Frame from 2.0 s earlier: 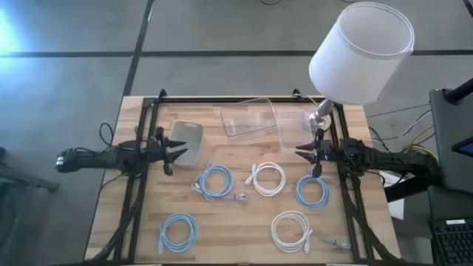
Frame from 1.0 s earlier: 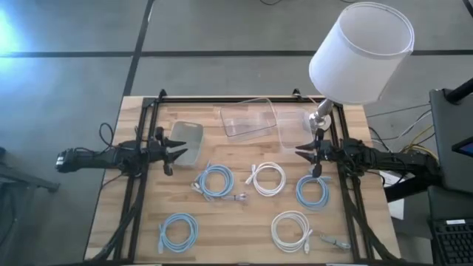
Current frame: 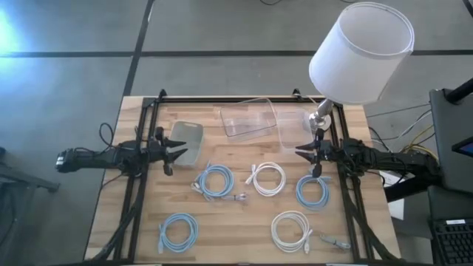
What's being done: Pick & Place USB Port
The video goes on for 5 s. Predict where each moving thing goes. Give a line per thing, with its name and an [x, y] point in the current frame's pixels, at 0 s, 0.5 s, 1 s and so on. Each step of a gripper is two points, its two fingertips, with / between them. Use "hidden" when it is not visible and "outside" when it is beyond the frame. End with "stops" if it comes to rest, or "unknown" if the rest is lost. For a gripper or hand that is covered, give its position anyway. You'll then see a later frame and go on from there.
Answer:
robot's left gripper: [187, 145]/[188, 150] [187, 145]/[188, 150] [187, 145]/[188, 150] [187, 145]/[188, 150] [187, 145]/[188, 150] [187, 145]/[188, 150] [187, 145]/[188, 150] [187, 145]/[188, 150] [187, 144]/[188, 149] [185, 139]/[186, 144] [184, 132]/[185, 137]

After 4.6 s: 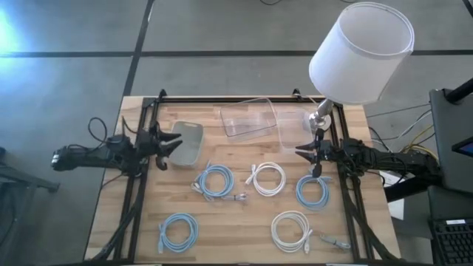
coiled blue cable: [215, 182] [215, 182] [215, 182] [215, 182] [215, 182] [215, 182] [217, 182] [217, 181] [222, 178] [237, 161] [250, 129]
robot's left gripper: [184, 136]/[185, 141] [186, 132]/[188, 138] [199, 139]/[201, 144] [208, 141]/[210, 146] [218, 158]/[218, 163] [222, 166]/[222, 171] [223, 162]/[224, 167] [220, 164]/[220, 168] [223, 164]/[223, 165] [235, 142]/[236, 143] [241, 108]/[242, 110]
robot's right gripper: [295, 152]/[295, 148] [296, 150]/[296, 147] [303, 136]/[304, 132] [295, 134]/[298, 125] [278, 134]/[280, 126] [266, 137]/[268, 128] [265, 135]/[267, 127] [265, 136]/[268, 128] [265, 136]/[268, 128] [267, 139]/[269, 131] [277, 140]/[279, 132]

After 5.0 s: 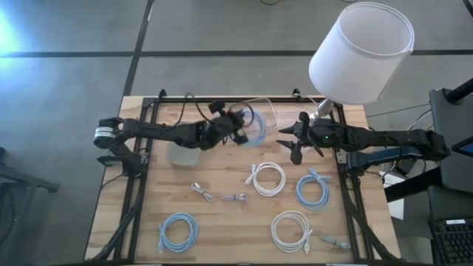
coiled blue cable: [250, 129] [244, 117] [242, 112] [243, 115] [243, 120] stops
coiled blue cable: [313, 191] [313, 191] [313, 191] [313, 191] [313, 191] [313, 191] [313, 191] [313, 191] [312, 191] [306, 184] [282, 151]
robot's left gripper: [241, 108]/[242, 110] [233, 94]/[234, 95] [231, 99]/[232, 100] [232, 101]/[236, 105] [232, 103]/[237, 110] [236, 127]/[239, 135] [230, 144]/[231, 153] stops
robot's right gripper: [277, 140]/[279, 132] [277, 141]/[279, 133] [277, 141]/[279, 133] [277, 141]/[279, 133] [277, 141]/[279, 134] [278, 144]/[280, 136] [289, 167]/[289, 159] [313, 177]/[316, 171] [317, 181]/[321, 175] [312, 182]/[313, 180] [286, 150]/[287, 148]

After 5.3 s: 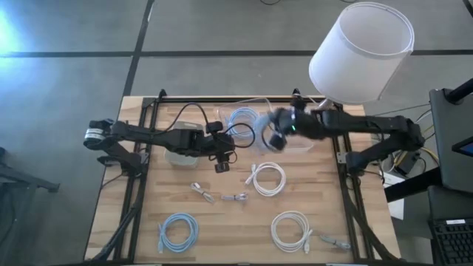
coiled blue cable: [267, 132] [261, 127] [255, 122] [250, 117] [250, 119] [250, 121] stops
robot's left gripper: [231, 142]/[233, 151] [231, 142]/[233, 151] [231, 142]/[233, 151] [231, 142]/[233, 151] [231, 142]/[232, 151] [231, 142]/[232, 151] [227, 138]/[229, 147] [223, 137]/[225, 145] [222, 135]/[225, 144] [209, 168]/[209, 177] [184, 214]/[183, 223]
robot's right gripper: [272, 119]/[273, 117] [260, 102]/[261, 100] [260, 109]/[261, 107] [263, 111]/[265, 109] [263, 115]/[265, 114] [262, 116]/[266, 112] [267, 111]/[272, 106] [260, 119]/[263, 116] [261, 117]/[264, 114] [262, 125]/[264, 121] [264, 132]/[266, 128]

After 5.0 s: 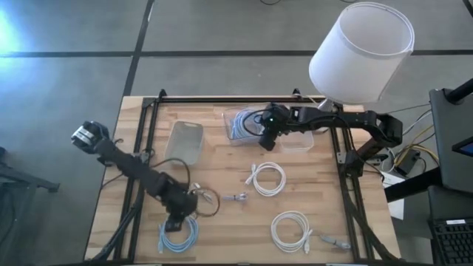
coiled blue cable: [178, 233] [178, 231] [177, 229] [185, 224] [207, 214] [229, 169] [239, 150] [243, 142] [243, 141] [247, 131] [251, 117]
robot's left gripper: [184, 214]/[183, 223] [182, 211]/[182, 220] [180, 208]/[180, 216] [182, 211]/[182, 213] [208, 199]/[207, 201] [222, 149]/[223, 151] [231, 133]/[232, 134] [232, 129]/[233, 130] [233, 129]/[234, 130] [233, 124]/[235, 126] [231, 112]/[237, 120]
robot's right gripper: [264, 132]/[266, 128] [263, 136]/[265, 132] [261, 135]/[263, 131] [262, 135]/[264, 132] [256, 137]/[257, 133] [251, 145]/[251, 139] [246, 136]/[247, 129] [246, 139]/[247, 131] [249, 139]/[250, 133] [251, 126]/[251, 125] [260, 111]/[261, 110]

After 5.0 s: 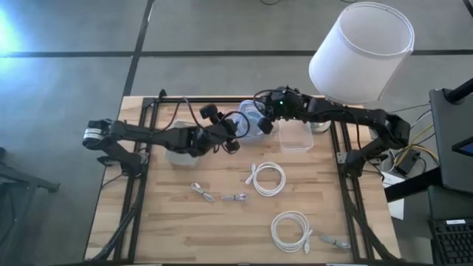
coiled blue cable: [251, 117] [251, 120] [251, 120] [252, 122] [253, 123] [253, 124] [253, 125] [253, 127] stops
robot's left gripper: [231, 112]/[237, 120] [231, 111]/[237, 120] [231, 111]/[236, 120] [231, 111]/[236, 120] [230, 112]/[236, 120] [228, 114]/[234, 122] [227, 114]/[232, 123] [227, 114]/[232, 123] [226, 115]/[232, 123] [224, 139]/[226, 149] [208, 183]/[206, 191]
robot's right gripper: [260, 111]/[261, 110] [263, 118]/[263, 117] [256, 115]/[257, 115] [261, 122]/[262, 121] [261, 119]/[264, 115] [261, 125]/[263, 120] [268, 119]/[271, 114] [254, 137]/[256, 132] [253, 135]/[254, 130] [264, 135]/[265, 130] [271, 146]/[272, 141]

